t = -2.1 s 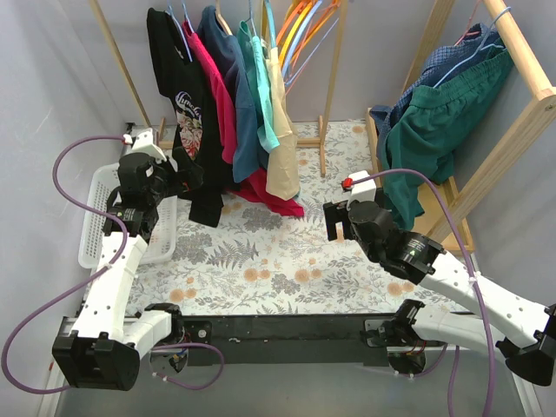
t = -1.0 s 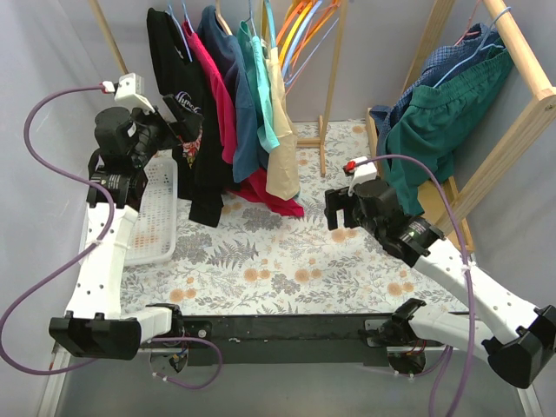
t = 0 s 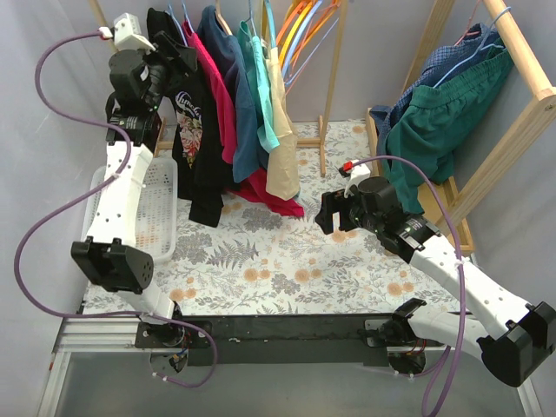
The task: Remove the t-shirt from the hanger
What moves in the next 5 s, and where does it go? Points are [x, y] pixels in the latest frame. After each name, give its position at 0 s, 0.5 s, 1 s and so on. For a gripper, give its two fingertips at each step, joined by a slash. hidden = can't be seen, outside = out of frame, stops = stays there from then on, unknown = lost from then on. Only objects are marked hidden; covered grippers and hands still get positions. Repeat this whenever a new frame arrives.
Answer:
black t-shirt: [193, 122] [193, 122] [192, 123] [190, 125] [185, 142] [183, 182] [209, 211] [265, 215] [279, 227] [275, 241] [277, 249]
light blue wire hanger: [176, 33] [176, 33] hidden hidden [159, 61] [170, 104] [216, 137] [270, 151] [284, 167] [282, 189] [286, 206]
robot's left gripper: [176, 59]/[194, 50] [193, 63]/[205, 58] [185, 66]/[187, 65] [175, 47]/[177, 46] [168, 84]/[171, 83] [149, 154]/[152, 155] [187, 196]/[190, 198] [225, 167]/[226, 170] [237, 184]/[238, 186] [243, 202]/[243, 204] [244, 218]/[244, 220]
robot's right gripper: [316, 218]/[341, 209] [317, 217]/[341, 209] [318, 218]/[342, 210] [319, 219]/[343, 212] [319, 221]/[343, 214] [322, 220]/[348, 211] [339, 199]/[369, 189] [377, 177]/[413, 166] [355, 208]/[382, 184] [315, 206]/[330, 173] [304, 202]/[310, 169]

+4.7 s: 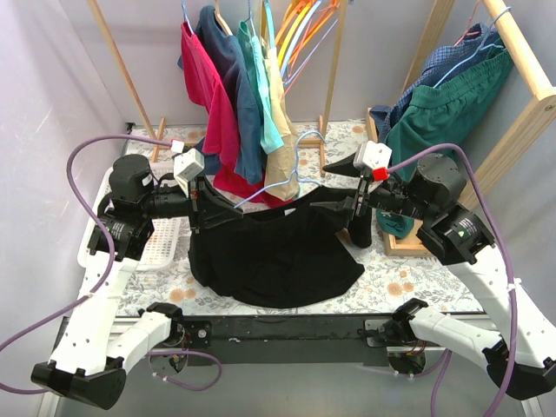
black t-shirt: [276, 248] [277, 250] [278, 252] [289, 249] [299, 246] [305, 247] [310, 248] [313, 248] [315, 250] [317, 259] [317, 261]
light blue wire hanger: [285, 204] [288, 208] [291, 213] [307, 207] [319, 207] [330, 212] [341, 218] [346, 219] [346, 219] [325, 218] [305, 226]
robot's left gripper: [243, 212]/[243, 214] [245, 218]/[245, 220] [244, 210]/[245, 215] [212, 181]/[233, 201] [222, 209]/[239, 218] [225, 204]/[227, 204] [209, 193]/[211, 193] [214, 191]/[215, 191] [218, 191]/[219, 190] [215, 209]/[226, 207] [210, 192]/[232, 198]
robot's right gripper: [310, 202]/[322, 169] [293, 200]/[296, 173] [290, 188]/[290, 188] [308, 190]/[308, 190] [319, 188]/[319, 188] [319, 194]/[319, 194] [341, 208]/[341, 208] [347, 211]/[347, 211] [346, 214]/[346, 214] [337, 204]/[337, 204] [314, 213]/[314, 213]

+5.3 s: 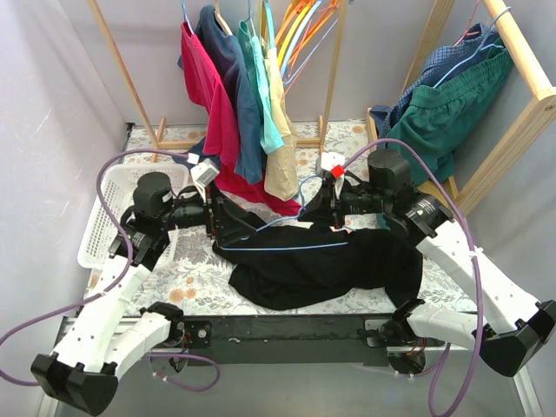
black t-shirt: [317, 262] [317, 262] [315, 262] [307, 260] [299, 258] stops
light blue wire hanger: [294, 230] [285, 230] [277, 230] [252, 219] [225, 207] [196, 142] [167, 79] [152, 64] [154, 47] [156, 40] [158, 37]
robot's left gripper: [248, 214]/[256, 230] [273, 228]/[276, 232] [270, 227]/[272, 230] [243, 215]/[244, 216] [213, 209]/[214, 211] [137, 141]/[139, 141] [164, 82]/[167, 82] [131, 55]/[134, 54] [149, 50]/[151, 50] [152, 38]/[154, 38] [152, 34]/[155, 34]
robot's right gripper: [296, 216]/[296, 216] [288, 212]/[288, 212] [286, 214]/[287, 207] [295, 213]/[303, 188] [313, 214]/[328, 194] [313, 218]/[328, 200] [309, 222]/[323, 204] [307, 224]/[319, 207] [304, 225]/[316, 208] [298, 225]/[309, 208] [296, 225]/[308, 209]

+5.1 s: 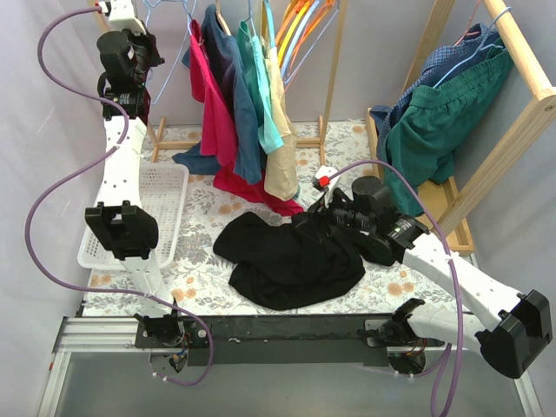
black t-shirt: [298, 258] [298, 258] [298, 258] [298, 258] [298, 258] [302, 256] [293, 254] [235, 215] [187, 176] [146, 149] [135, 170]
light blue wire hanger: [158, 36] [154, 42] [151, 42] [149, 42] stops
robot's left gripper: [152, 36]/[154, 36] [131, 38]/[166, 34] [111, 74]/[151, 66] [221, 203]/[248, 198] [259, 244]/[289, 247] [266, 250]/[295, 257] [273, 252]/[275, 253] [208, 182]/[212, 181] [147, 120]/[151, 118] [117, 110]/[121, 107] [82, 141]/[85, 138]
robot's right gripper: [296, 226]/[307, 210] [295, 231]/[308, 212] [301, 227]/[319, 211] [316, 233]/[337, 221] [338, 226]/[363, 219] [346, 223]/[371, 218] [348, 222]/[372, 217] [341, 221]/[364, 215] [337, 222]/[359, 216] [329, 218]/[350, 211] [325, 217]/[346, 210]

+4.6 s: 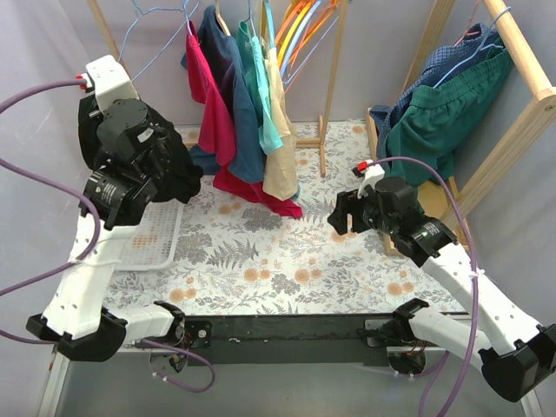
black t-shirt: [141, 152] [134, 173] [133, 193] [149, 205] stops
red t-shirt: [228, 129] [228, 129] [228, 129] [228, 129] [228, 129] [228, 129] [228, 129] [226, 130] [223, 131] [216, 130] [202, 130]
light blue wire hanger: [196, 39] [196, 39] [196, 39] [196, 39] [196, 39] [196, 39] [196, 39] [196, 39] [193, 39] [186, 37] [172, 45]
robot's left gripper: [116, 110]/[121, 108] [82, 144]/[85, 141] [121, 172]/[124, 170] [152, 191]/[154, 189] [137, 204]/[161, 185] [144, 114]/[175, 100] [185, 77]/[219, 64] [187, 75]/[212, 65] [189, 67]/[191, 66] [178, 53]/[181, 52] [171, 41]/[174, 40]
robot's right gripper: [329, 218]/[349, 211] [325, 217]/[345, 210] [325, 216]/[345, 209] [322, 199]/[343, 190] [304, 133]/[326, 121] [311, 173]/[331, 162] [312, 203]/[330, 194] stops

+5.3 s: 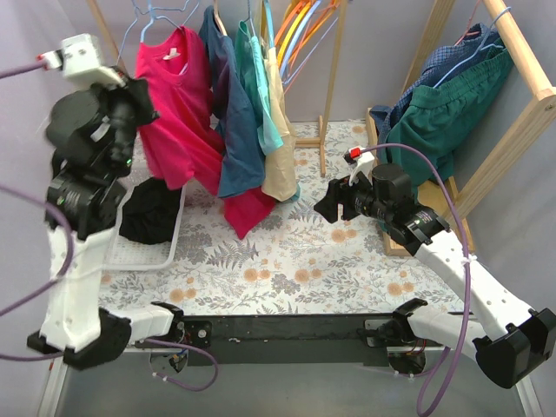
red t-shirt: [193, 130] [161, 151] [196, 164] [230, 177] [261, 202] [266, 208] [273, 227] [282, 251] [286, 252] [288, 249] [291, 239]
light blue wire hanger: [163, 50] [146, 61] [190, 78] [233, 94] [278, 112] [290, 136] [297, 193] [300, 228] [305, 229] [308, 226] [313, 211]
robot's left gripper: [141, 79]/[144, 79] [102, 107]/[105, 107] [153, 135]/[156, 137] [139, 148]/[141, 150] [233, 145]/[235, 146] [233, 122]/[234, 123] [240, 200]/[241, 201] [238, 228]/[239, 230] [241, 226]/[241, 229] [236, 209]/[244, 232] [207, 204]/[228, 214]
robot's right gripper: [315, 206]/[332, 198] [319, 207]/[337, 198] [340, 188]/[364, 177] [357, 179]/[384, 169] [345, 202]/[366, 179] [334, 195]/[353, 169] [329, 200]/[344, 166] [311, 212]/[315, 184] [313, 209]/[313, 197] [316, 208]/[316, 208] [323, 196]/[323, 196]

